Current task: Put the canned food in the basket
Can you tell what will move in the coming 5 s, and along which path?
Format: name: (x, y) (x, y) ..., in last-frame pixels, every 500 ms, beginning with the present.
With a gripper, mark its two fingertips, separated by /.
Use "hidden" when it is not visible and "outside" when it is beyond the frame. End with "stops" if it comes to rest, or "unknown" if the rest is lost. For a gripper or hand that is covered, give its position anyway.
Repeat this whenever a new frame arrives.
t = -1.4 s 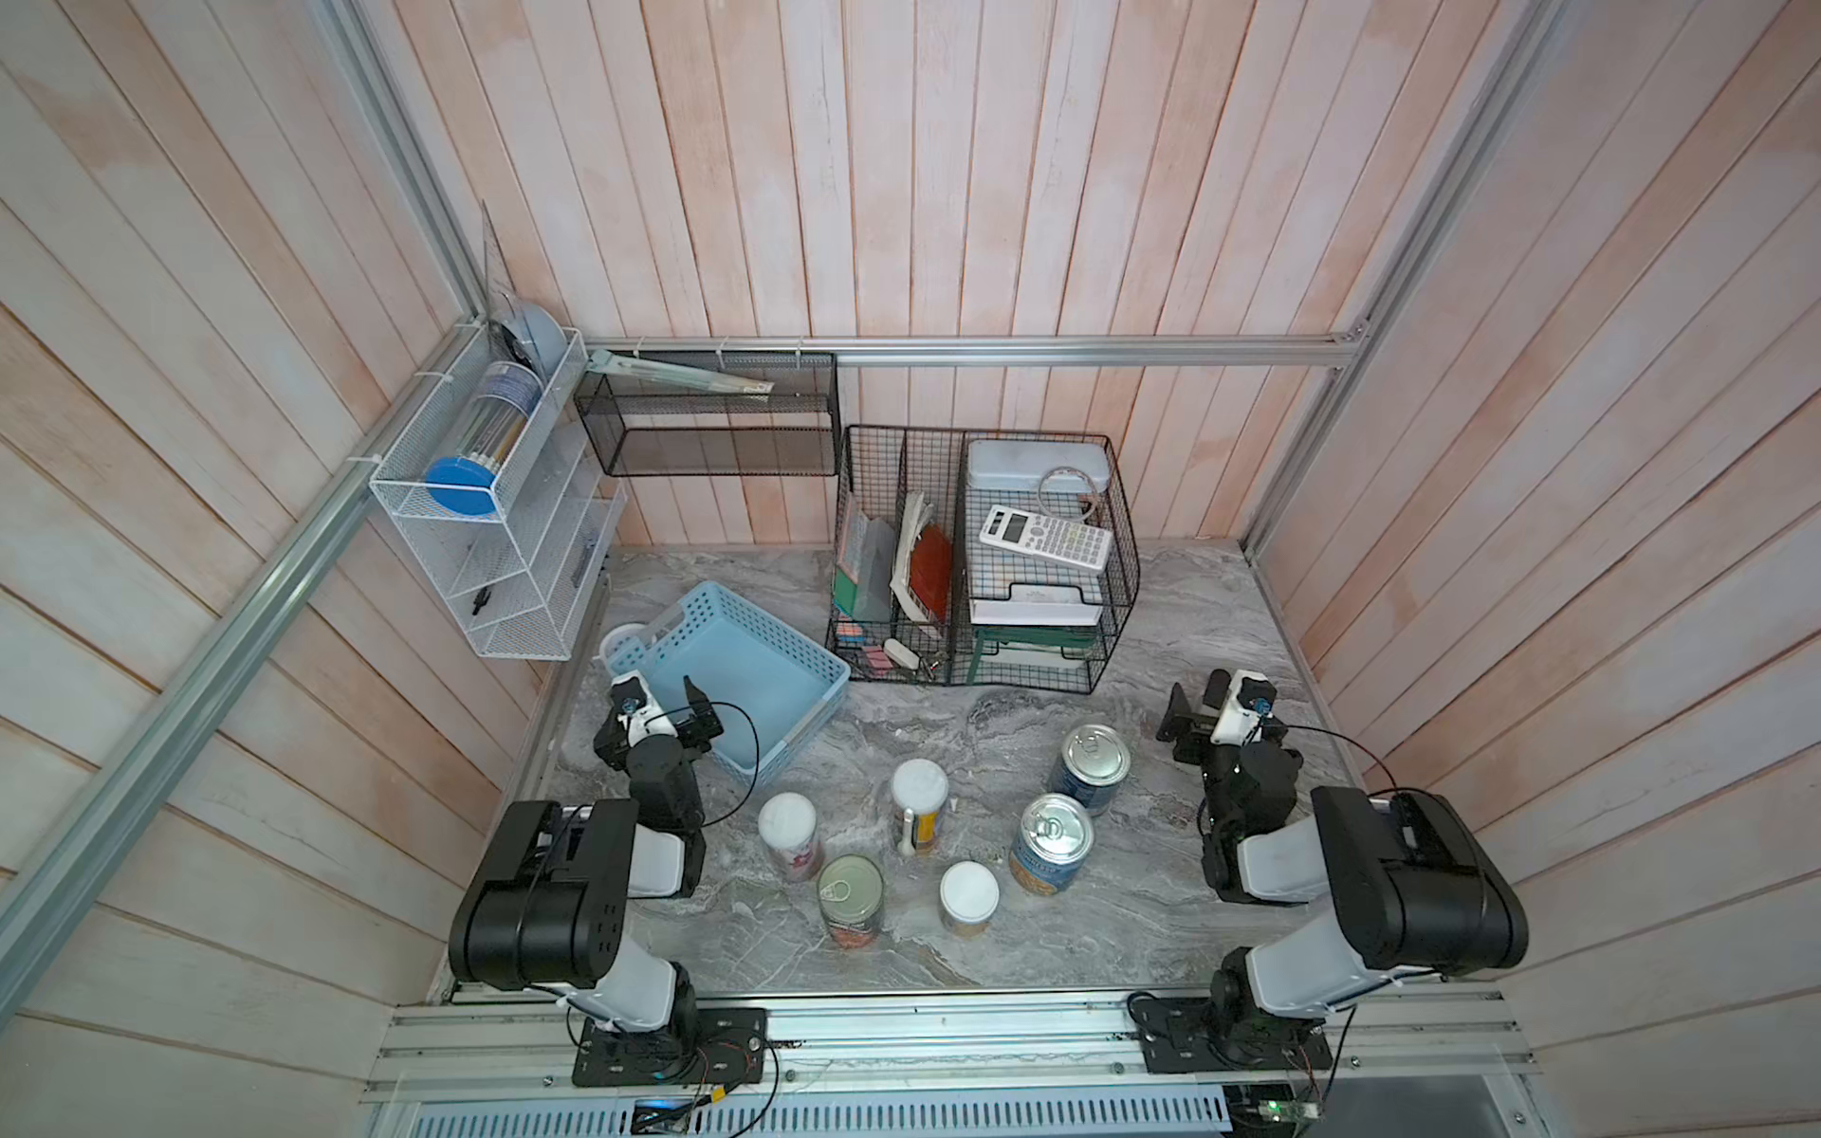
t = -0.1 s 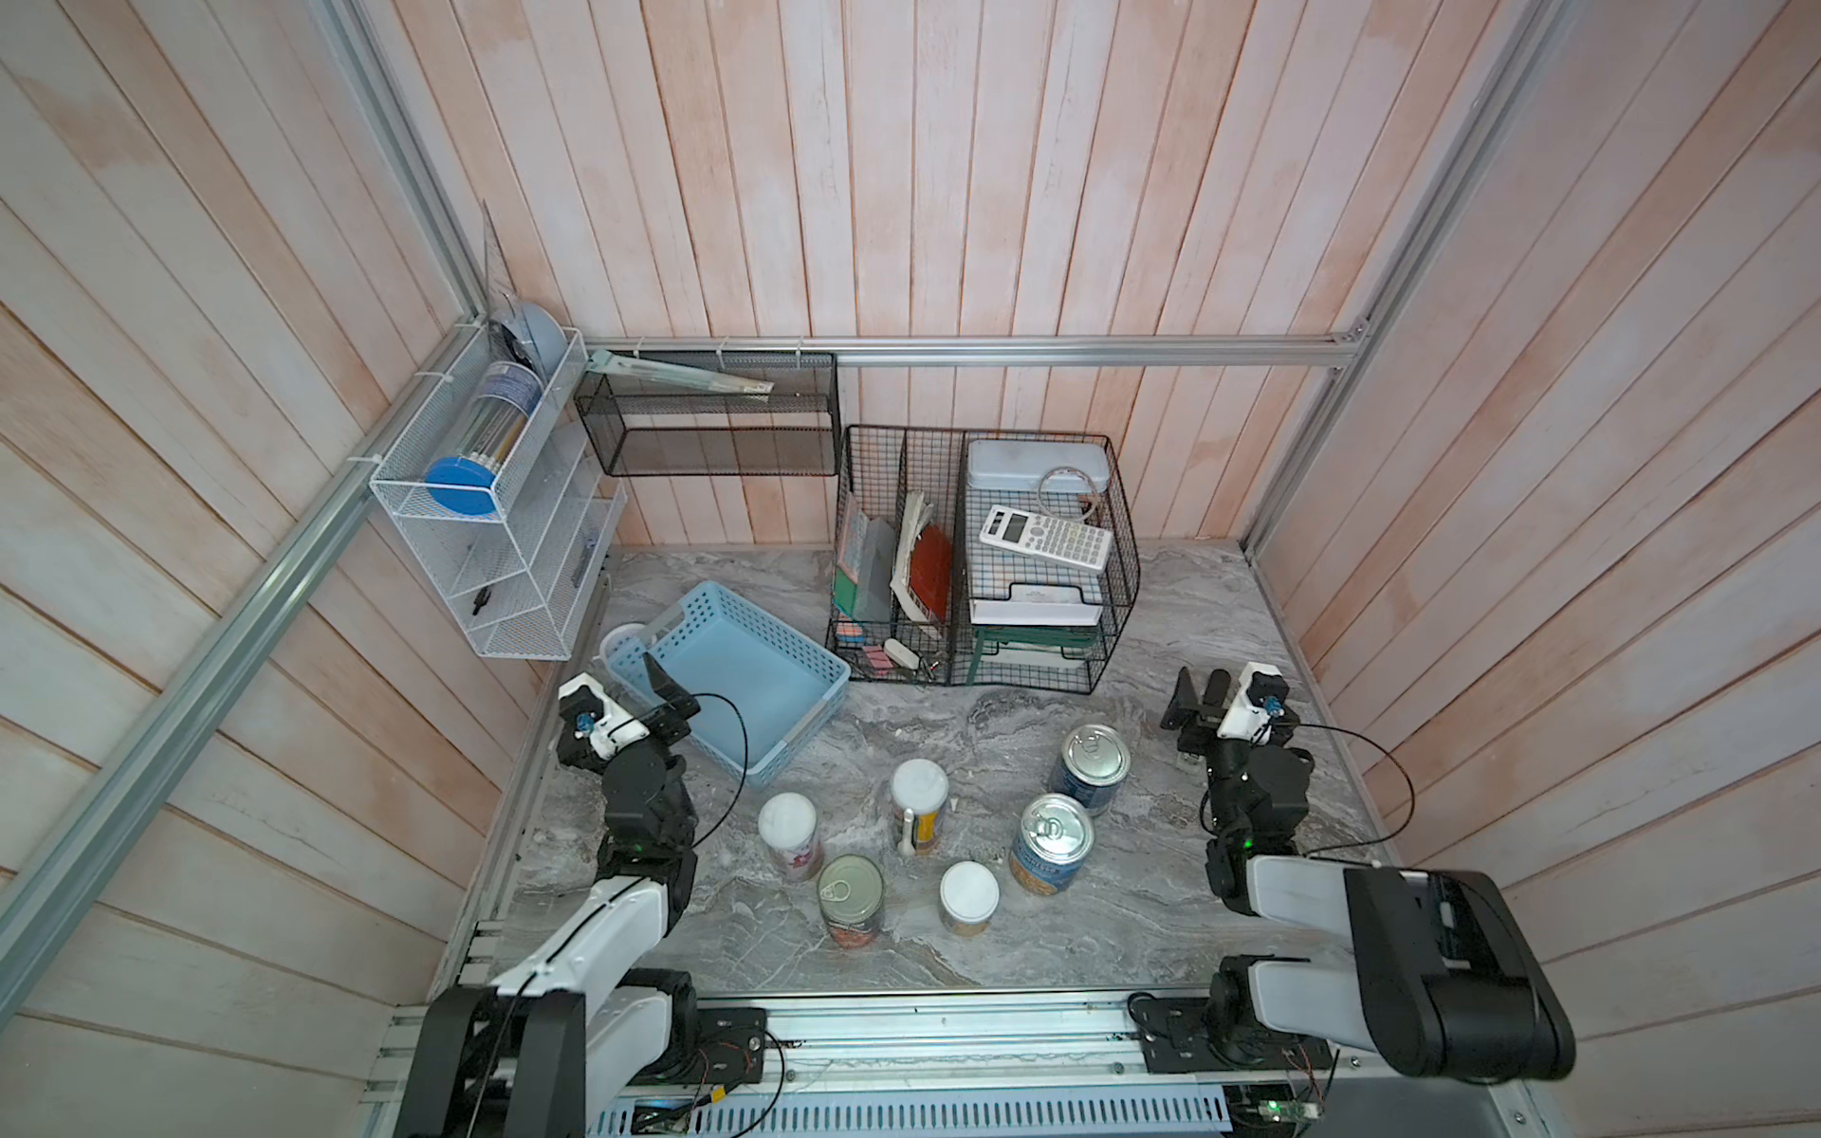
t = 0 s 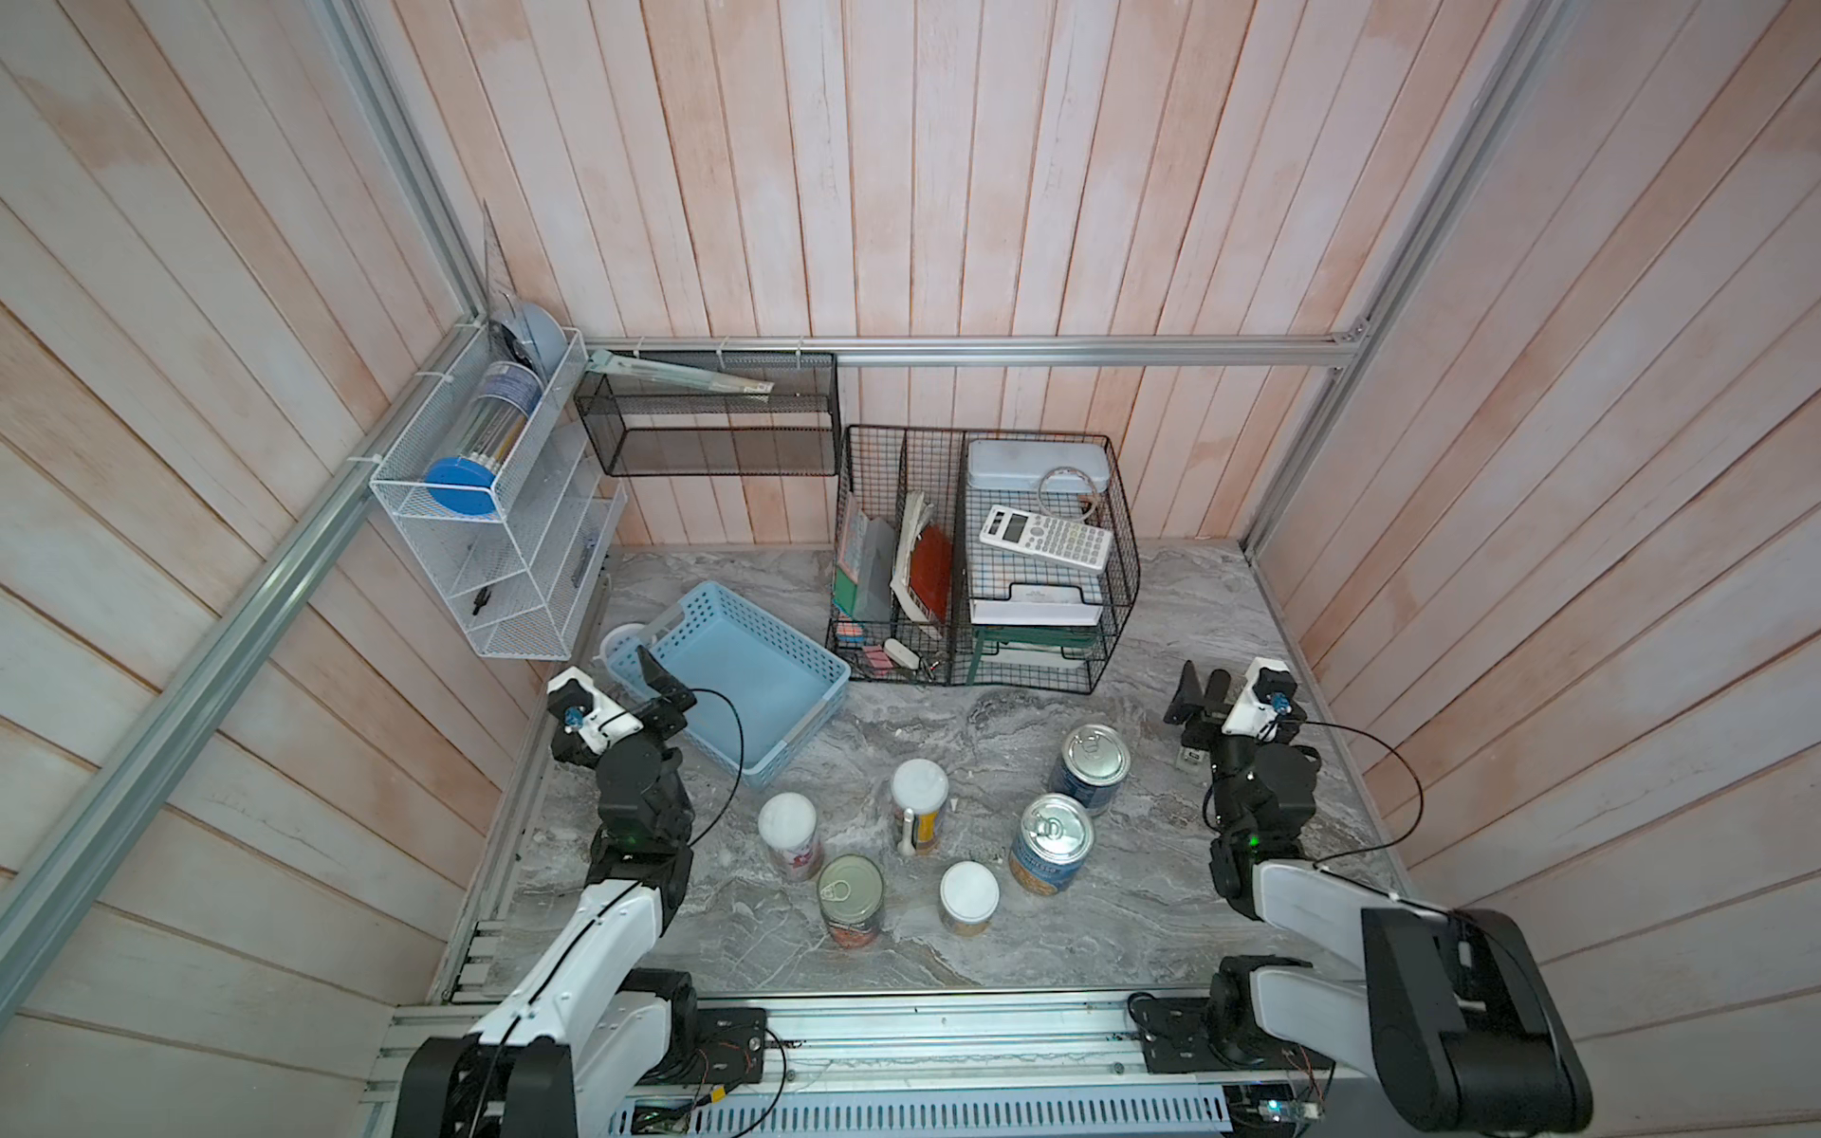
light blue plastic basket: (728, 683) (730, 691) (732, 699) (734, 706) (734, 706) (734, 706) (734, 706) (753, 708) (768, 714) stops
robot's left gripper: (572, 695)/(641, 649) (666, 686)/(712, 633) (688, 727)/(727, 670) (684, 743)/(723, 685) (639, 781)/(676, 717) (647, 785)/(692, 736) (648, 760)/(686, 737) (676, 758)/(696, 752) (690, 754)/(698, 752) (672, 763)/(718, 759) (645, 752)/(704, 745)
robot's right gripper: (1188, 663)/(1265, 676) (1158, 603)/(1229, 616) (1113, 638)/(1181, 643) (1108, 644)/(1175, 648) (1104, 645)/(1170, 648) (1095, 648)/(1161, 649) (1055, 647)/(1119, 639) (960, 682)/(1014, 650) (905, 761)/(949, 713) (894, 793)/(937, 740) (886, 801)/(929, 748)

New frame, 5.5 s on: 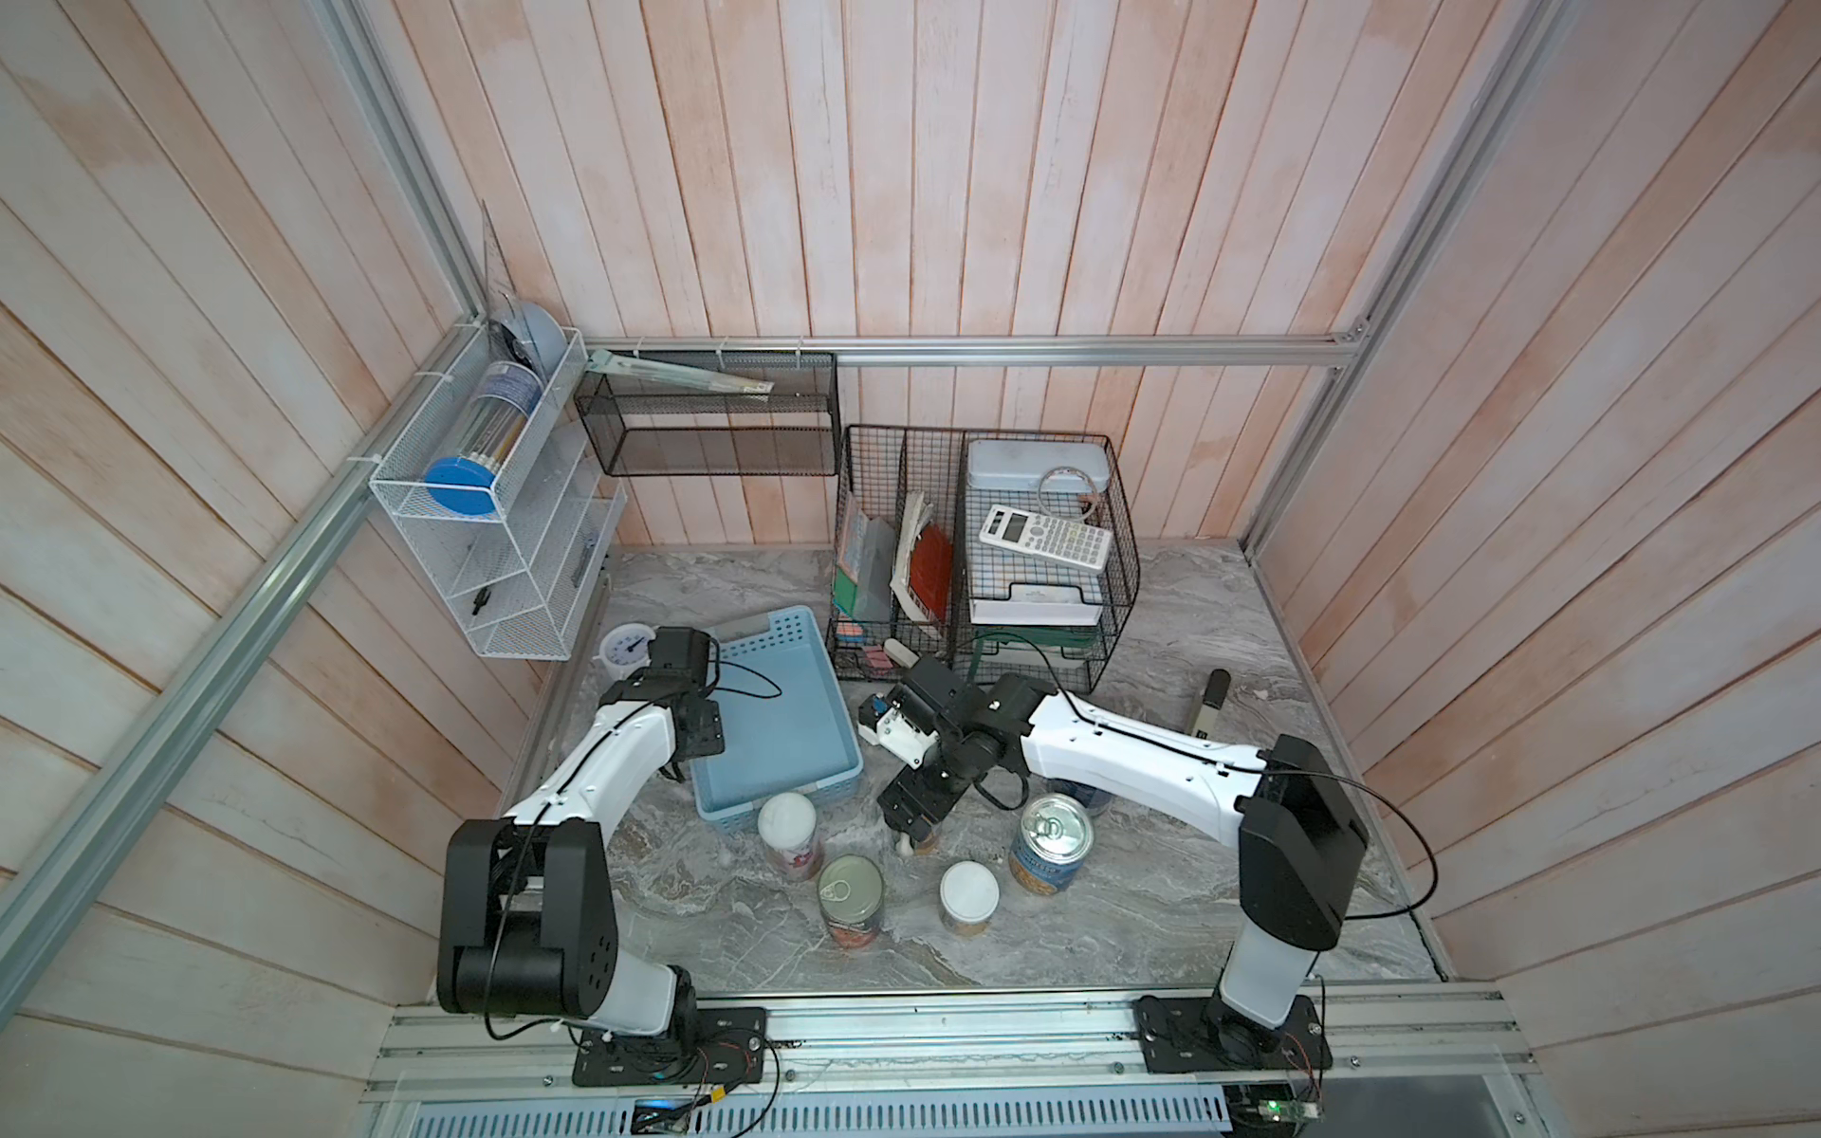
yellow can with white lid: (919, 802) (928, 790) (874, 702) (825, 707) (808, 746) stops
robot's left gripper: (638, 746)/(698, 737) (634, 744)/(694, 733) (623, 743)/(683, 728) (620, 742)/(679, 725) (622, 742)/(682, 724) (609, 741)/(682, 716) (590, 724)/(664, 686) (706, 734)/(788, 710) (749, 839)/(831, 823) (742, 838)/(818, 814) (759, 843)/(813, 826)
robot's right gripper: (890, 824)/(931, 774) (904, 814)/(937, 775) (847, 690)/(884, 648) (795, 714)/(827, 672) (782, 759)/(808, 716) (786, 762)/(816, 712) (780, 762)/(815, 706) (868, 647)/(921, 605) (928, 653)/(983, 624) (922, 665)/(975, 635) (921, 671)/(974, 641)

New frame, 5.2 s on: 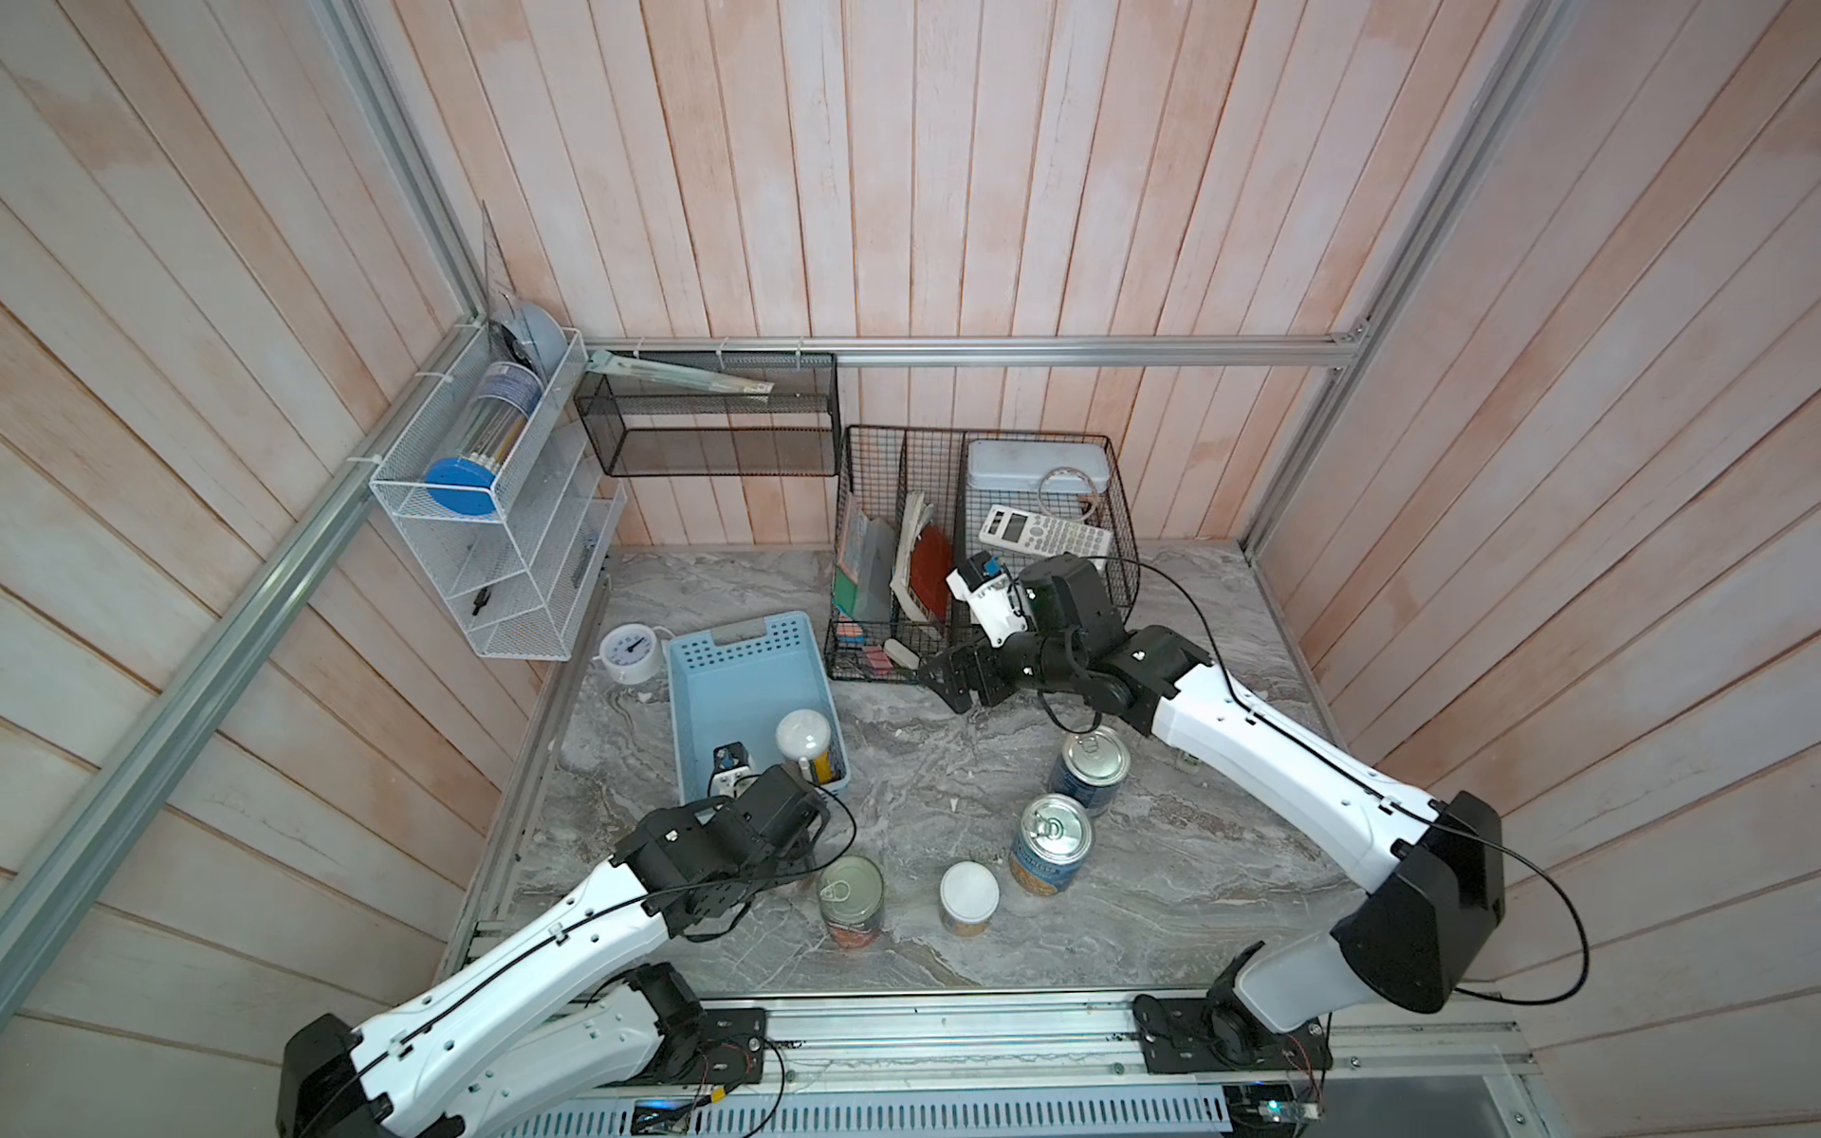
red-labelled can with greenish metal top: (851, 902) (851, 902) (851, 902) (851, 902) (851, 902) (851, 902) (849, 865) (846, 763) (830, 620) (804, 661) (799, 677)
robot's left gripper: (744, 856)/(799, 839) (687, 768)/(746, 744) (666, 755)/(719, 731) (673, 767)/(726, 748) (679, 772)/(731, 755) (664, 770)/(737, 747) (651, 740)/(727, 711) (617, 729)/(694, 691) (614, 740)/(687, 699) stops
robot's right gripper: (918, 675)/(970, 644) (867, 844)/(898, 778) (870, 928)/(894, 851) (851, 929)/(876, 851) (840, 932)/(865, 856) (848, 930)/(866, 868) (861, 933)/(878, 867) (862, 777)/(892, 709) (805, 630)/(840, 579) (795, 680)/(823, 634) (792, 703)/(817, 658)

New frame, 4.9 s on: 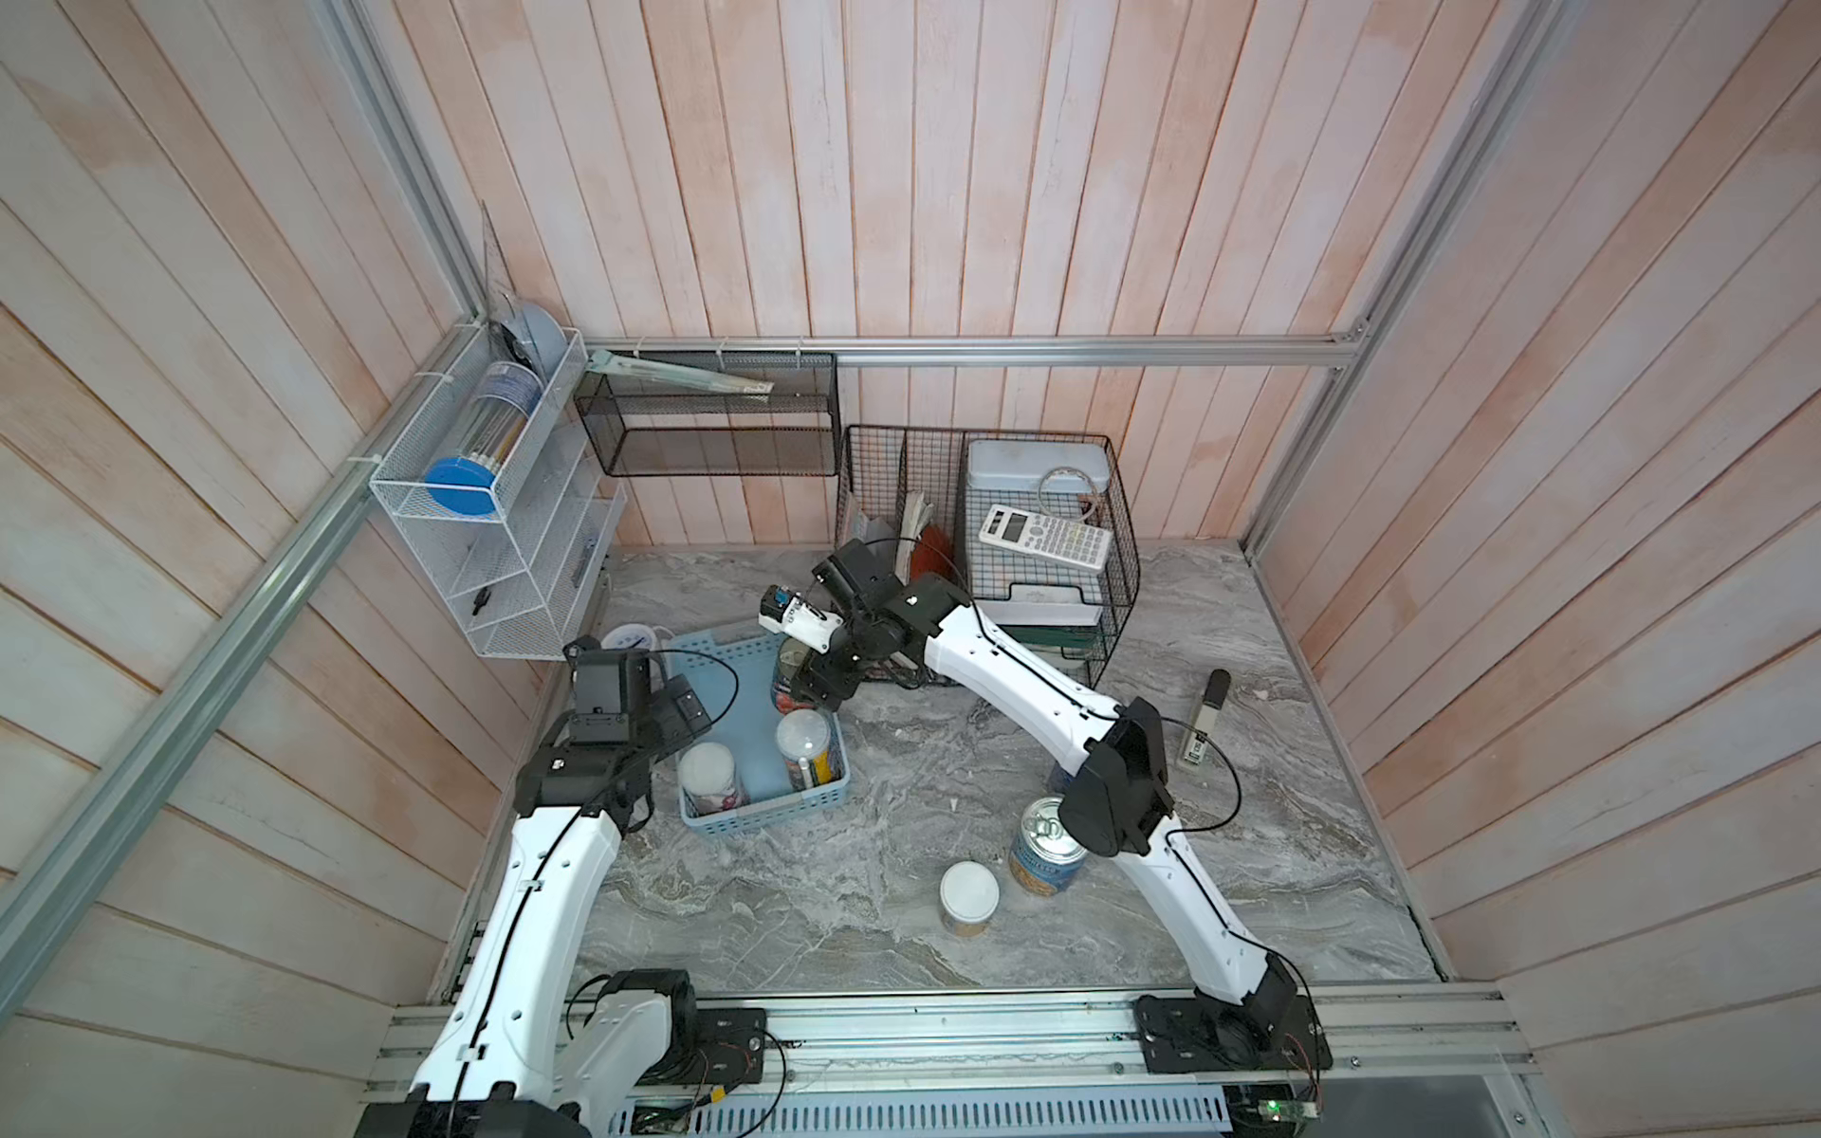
light blue plastic basket: (757, 723) (757, 723) (757, 723) (757, 723) (757, 723) (757, 723) (757, 723) (783, 764) (807, 799) (821, 821) (828, 822)
yellow can with white lid: (808, 748) (803, 749) (797, 751) (800, 751) (800, 751) (800, 751) (800, 751) (834, 792) (856, 836) (867, 868) (870, 876)
pink can with white lid: (711, 777) (711, 777) (711, 777) (711, 777) (711, 777) (711, 777) (714, 777) (747, 830) (765, 877) (771, 900) (771, 894)
red-labelled can with greenish metal top: (800, 674) (792, 686) (780, 694) (780, 694) (780, 694) (780, 694) (780, 694) (802, 737) (824, 775) (844, 798) (856, 802)
robot's left gripper: (613, 743)/(685, 702) (614, 746)/(686, 705) (617, 750)/(689, 710) (618, 754)/(690, 714) (598, 760)/(662, 716) (629, 753)/(671, 728) (653, 747)/(670, 738) (679, 754)/(691, 747) (694, 767)/(707, 758) (728, 761)/(741, 754) (741, 748)/(775, 731)
robot's right gripper: (792, 697)/(816, 651) (791, 709)/(813, 664) (786, 711)/(811, 660) (787, 703)/(815, 652) (815, 667)/(854, 626) (819, 711)/(851, 690) (827, 709)/(836, 704) (853, 736)/(859, 734) (873, 789)/(878, 788) (896, 812)/(901, 811) (905, 840)/(925, 836)

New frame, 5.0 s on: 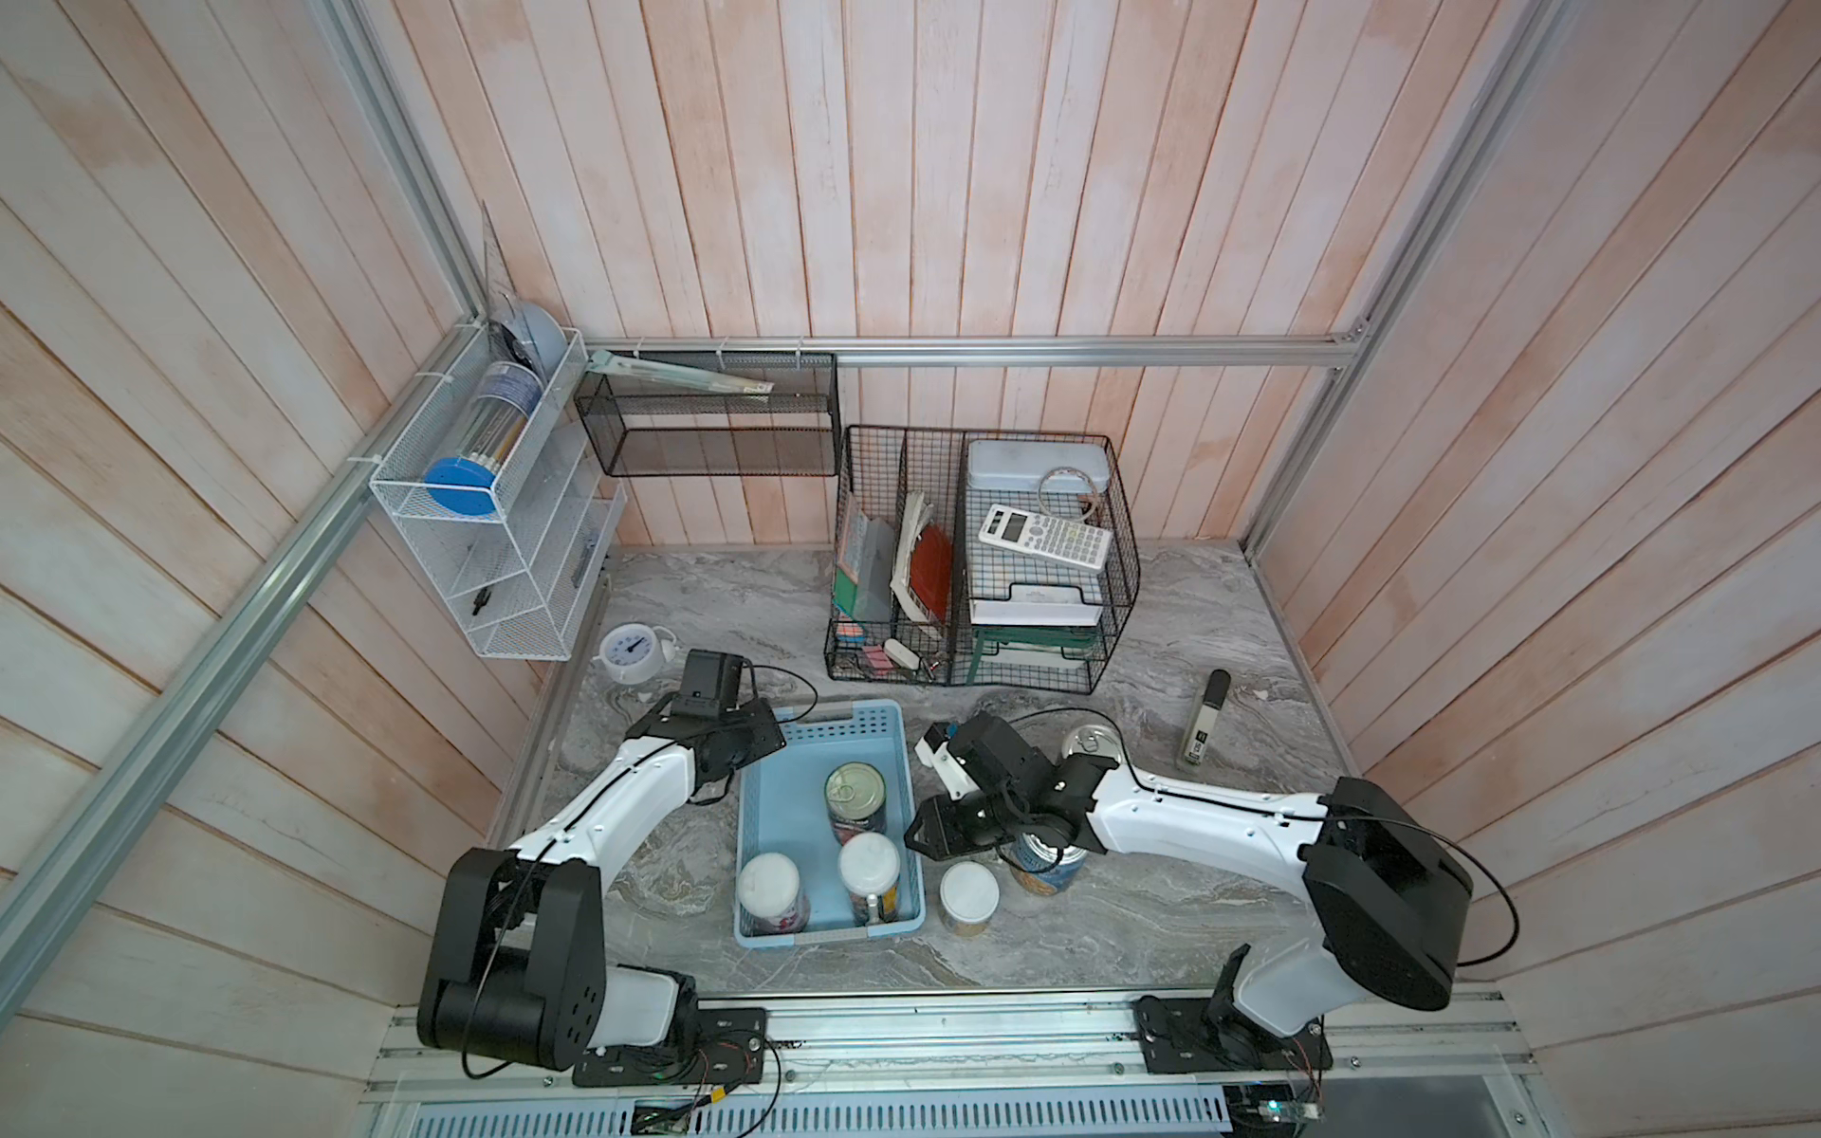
robot's left gripper: (738, 747)/(776, 728) (765, 674)/(818, 663) (818, 759)/(891, 771) (816, 778)/(888, 788) (830, 779)/(903, 786) (833, 779)/(906, 782) (828, 783)/(897, 779) (809, 757)/(883, 749) (763, 719)/(841, 709) (755, 730)/(834, 719) (750, 735)/(828, 723)
robot's right gripper: (906, 840)/(927, 836) (937, 796)/(970, 789) (956, 776)/(994, 766) (954, 780)/(993, 769) (955, 785)/(992, 774) (955, 792)/(992, 781) (950, 791)/(987, 779) (938, 837)/(972, 816) (949, 904)/(985, 869) (941, 910)/(982, 863) (951, 921)/(989, 873)

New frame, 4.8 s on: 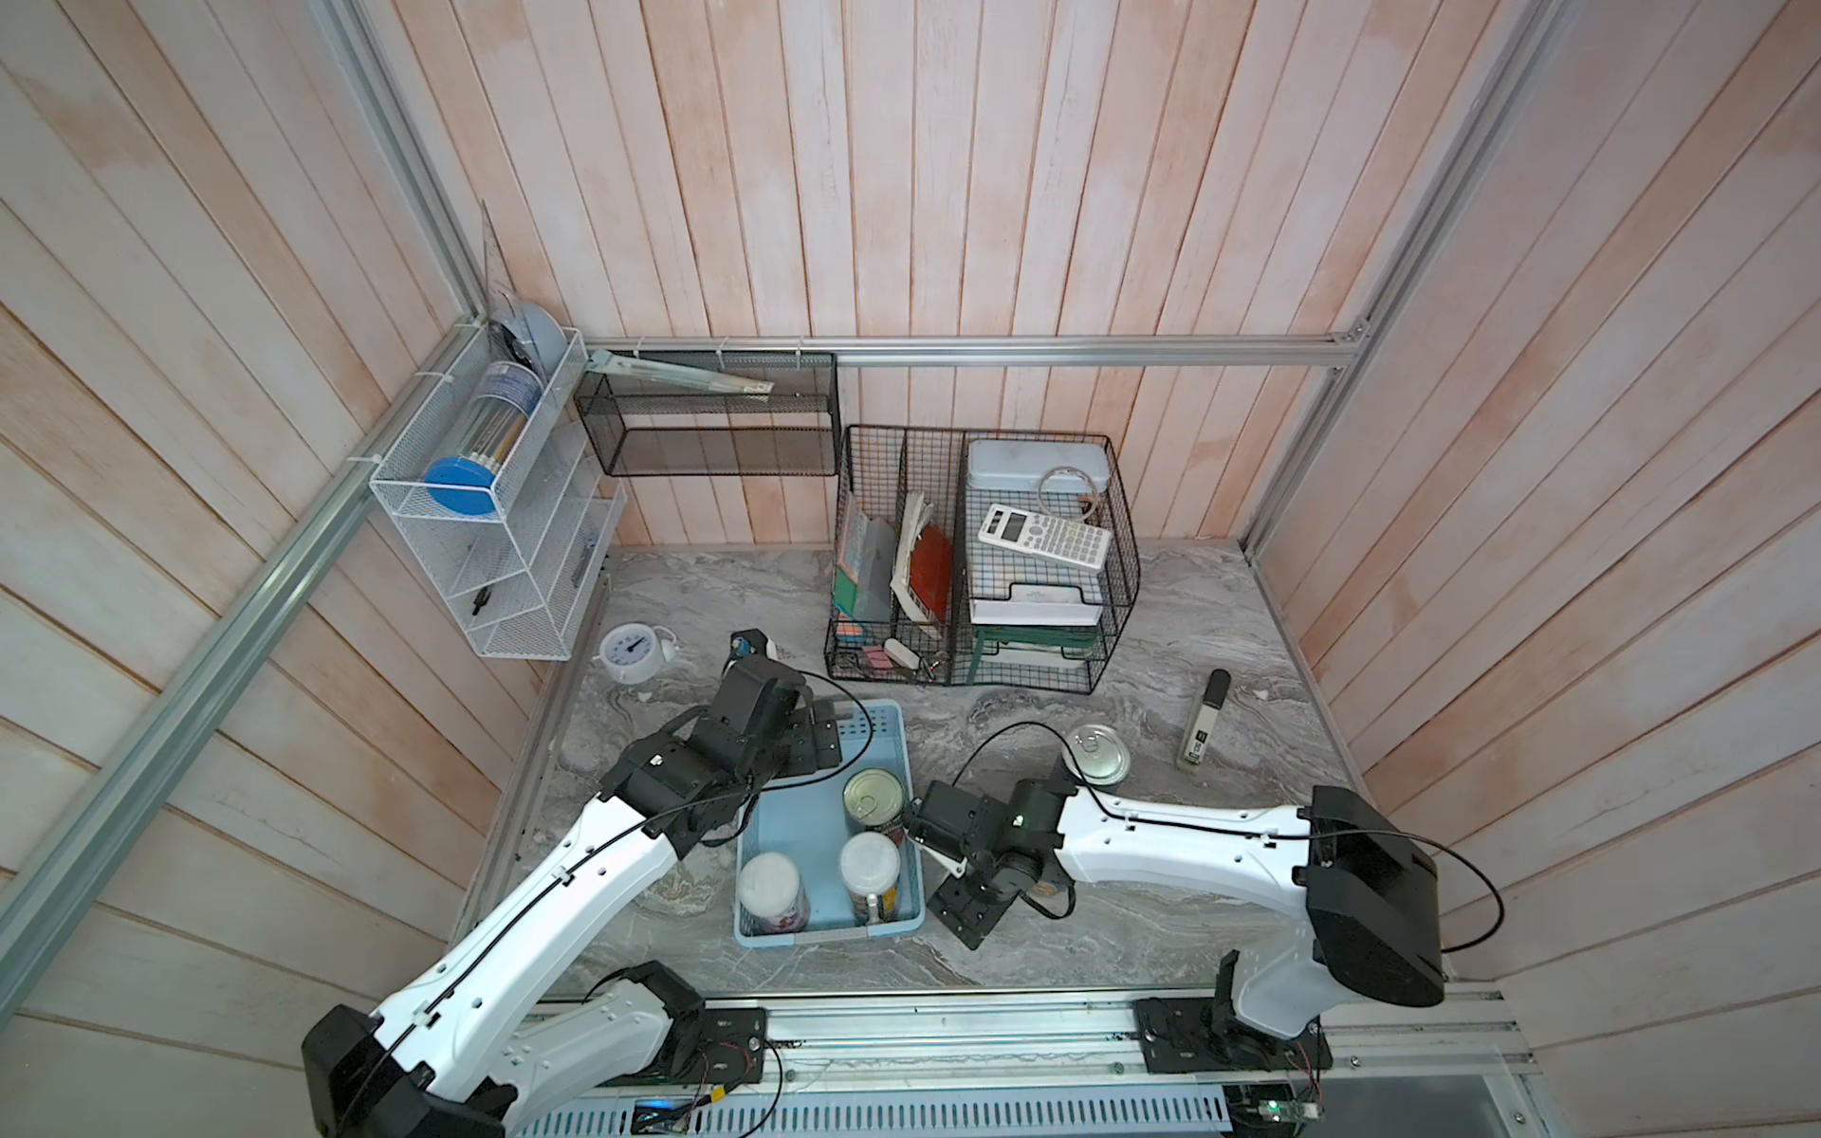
robot's left gripper: (752, 733)/(831, 721) (740, 740)/(818, 726) (717, 746)/(793, 728) (705, 756)/(778, 733) (705, 757)/(776, 733) (708, 759)/(779, 736) (710, 759)/(780, 736) (710, 757)/(781, 734) (711, 760)/(781, 738) (712, 760)/(782, 739) (770, 713)/(846, 712)
robot's right gripper: (951, 923)/(990, 873) (955, 918)/(990, 873) (944, 840)/(982, 797) (892, 714)/(929, 676) (862, 729)/(892, 689) (862, 737)/(891, 697) (861, 740)/(890, 699) (864, 756)/(892, 716) (860, 765)/(889, 725) (858, 764)/(892, 719) (915, 665)/(963, 630)

